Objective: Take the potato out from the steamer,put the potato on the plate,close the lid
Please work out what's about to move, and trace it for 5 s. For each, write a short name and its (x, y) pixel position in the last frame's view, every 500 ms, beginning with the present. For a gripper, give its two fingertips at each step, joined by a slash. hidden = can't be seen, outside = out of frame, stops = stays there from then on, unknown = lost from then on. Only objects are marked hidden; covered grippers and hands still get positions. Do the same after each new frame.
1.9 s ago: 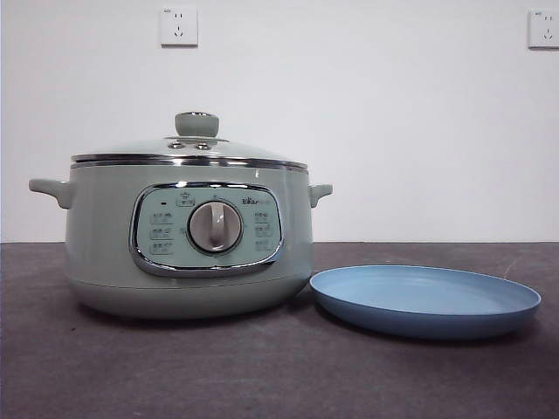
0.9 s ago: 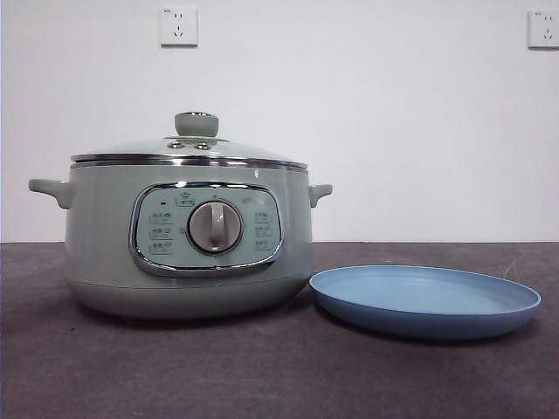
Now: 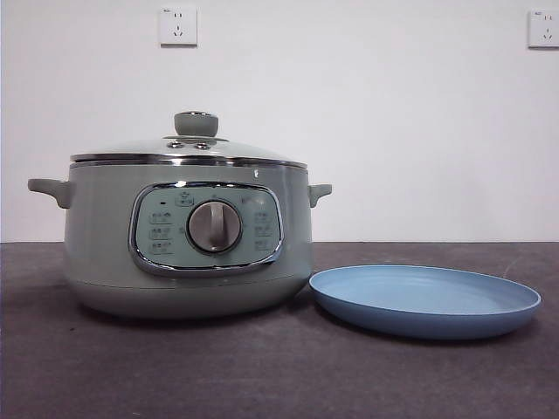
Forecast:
glass lid with knob: (190, 148) (190, 148) (190, 148) (190, 148) (190, 148) (190, 148) (190, 149) (193, 132) (198, 46) hidden hidden
left gripper: outside outside outside (148, 40)/(207, 10) (164, 86)/(223, 64) (169, 129)/(228, 120) (176, 134)/(222, 131) (182, 109)/(220, 109) outside outside outside

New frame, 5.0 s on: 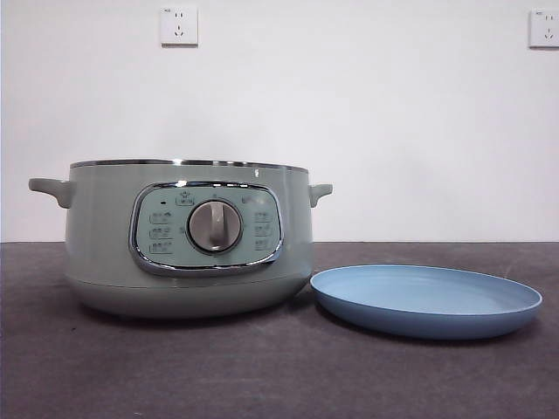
orange-brown potato: hidden hidden hidden hidden hidden (242, 3) hidden hidden (445, 98) (435, 261) (434, 277)
right gripper: outside outside (156, 117)/(226, 136) (165, 186)/(229, 191) (175, 218)/(224, 214) outside outside outside (415, 98)/(467, 78) (406, 260)/(451, 249) (403, 280)/(459, 269)

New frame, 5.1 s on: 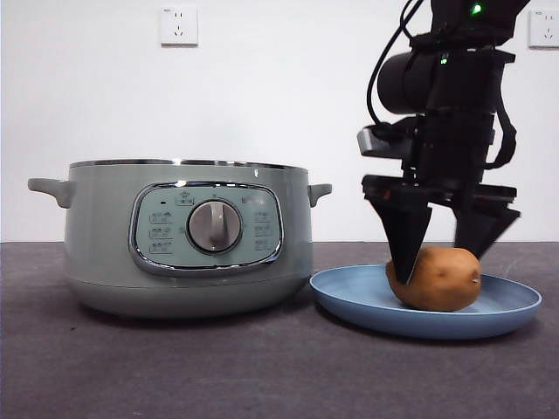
glass lid with knob: hidden hidden hidden hidden (217, 63) (209, 133) (199, 143) (194, 145) (190, 146) stops
left gripper: outside outside outside outside outside (198, 104)/(236, 106) (190, 124)/(227, 123) (184, 129)/(222, 127) (180, 130)/(218, 128) (178, 131)/(217, 131) (185, 113)/(220, 111)
right gripper: (403, 283)/(459, 271) (391, 181)/(467, 187) (425, 6)/(503, 29) outside outside outside outside outside outside outside outside

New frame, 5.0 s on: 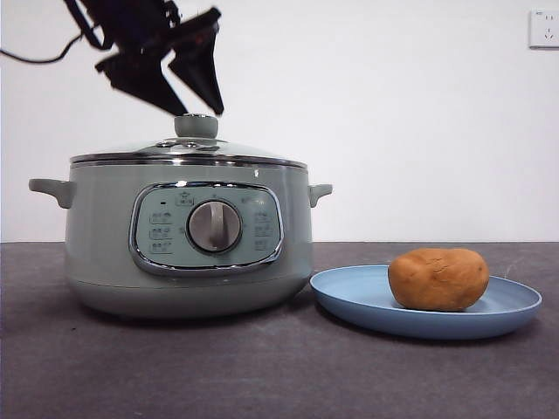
left gripper: (185, 115)/(220, 113) (190, 57)/(221, 48) outside outside outside outside outside outside outside outside outside

